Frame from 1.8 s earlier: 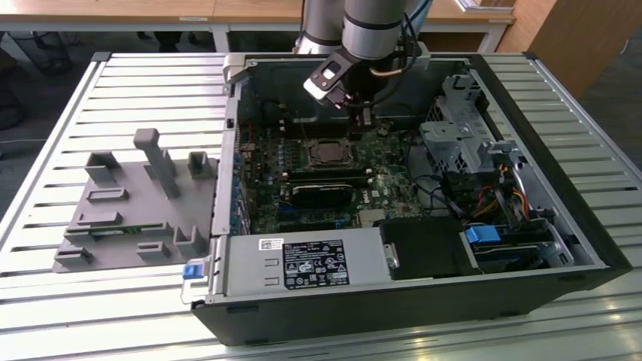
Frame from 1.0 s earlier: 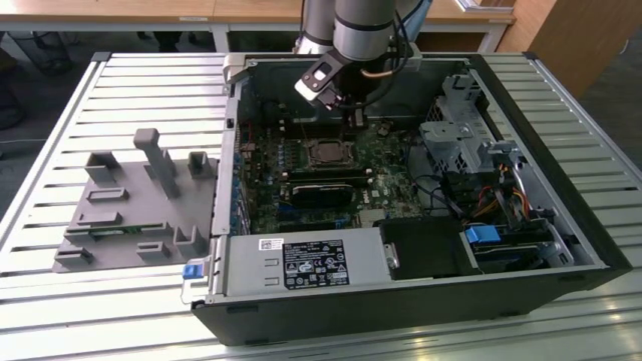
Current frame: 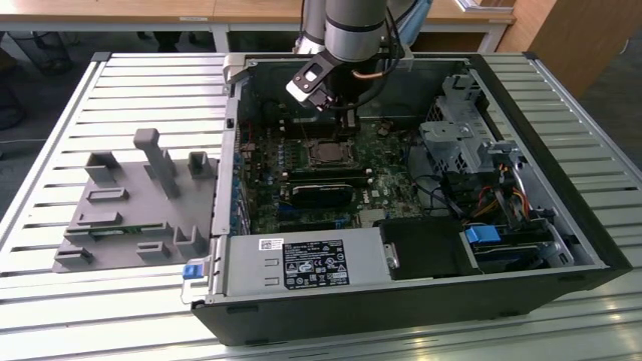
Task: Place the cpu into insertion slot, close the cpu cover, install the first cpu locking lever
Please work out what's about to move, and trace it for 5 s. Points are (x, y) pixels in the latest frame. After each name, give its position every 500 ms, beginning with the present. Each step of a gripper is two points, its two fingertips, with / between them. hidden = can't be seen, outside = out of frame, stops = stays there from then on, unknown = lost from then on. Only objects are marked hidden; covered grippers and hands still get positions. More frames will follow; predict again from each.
gripper: (344, 156)/(344, 156) (344, 156)/(343, 156) (341, 156)/(341, 156) (339, 157)/(338, 156) (337, 157)/(337, 157) (336, 157)/(336, 157) (336, 155)/(336, 155) (337, 149)/(337, 148) stops

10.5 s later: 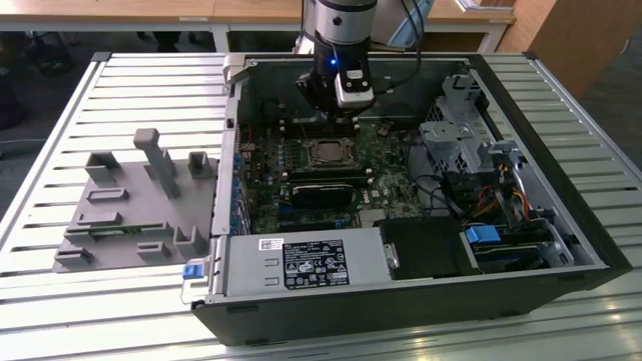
gripper: (335, 146)/(334, 146) (334, 146)/(334, 146) (334, 146)/(334, 146) (334, 146)/(334, 146) (334, 146)/(333, 146) (333, 147)/(333, 147) (327, 147)/(327, 147) (320, 148)/(319, 148) (312, 148)/(312, 148) (307, 148)/(307, 148) (304, 146)/(303, 146)

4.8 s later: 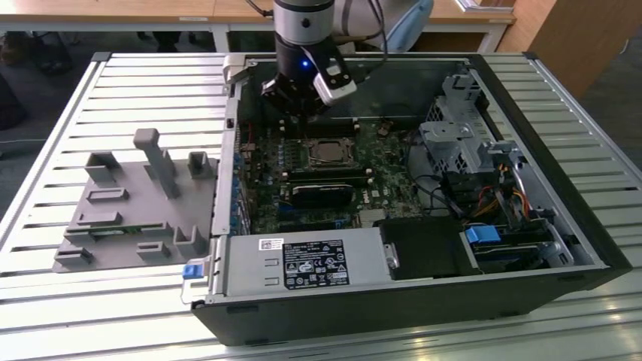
thin metal CPU locking lever: (304, 130) (304, 130) (304, 130) (304, 130) (304, 130) (307, 130) (311, 130) (316, 130) (320, 130) stops
gripper: (305, 147)/(305, 147) (300, 146)/(300, 146) (296, 144)/(295, 144) (294, 141)/(294, 141) (293, 137)/(293, 137) (295, 136)/(294, 136) (301, 134)/(300, 134) (312, 133)/(312, 133) (318, 134)/(318, 134) stops

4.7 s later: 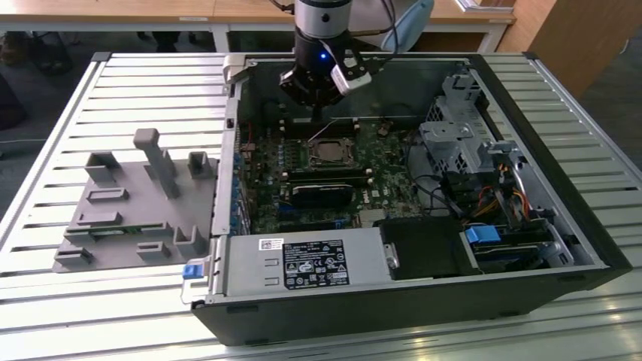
gripper: (318, 134)/(318, 134) (318, 134)/(318, 134) (319, 134)/(318, 134) (320, 136)/(319, 136) (321, 139)/(321, 139) (323, 140)/(323, 140) (327, 140)/(327, 140) (332, 140)/(332, 140) (336, 142)/(336, 142) stops

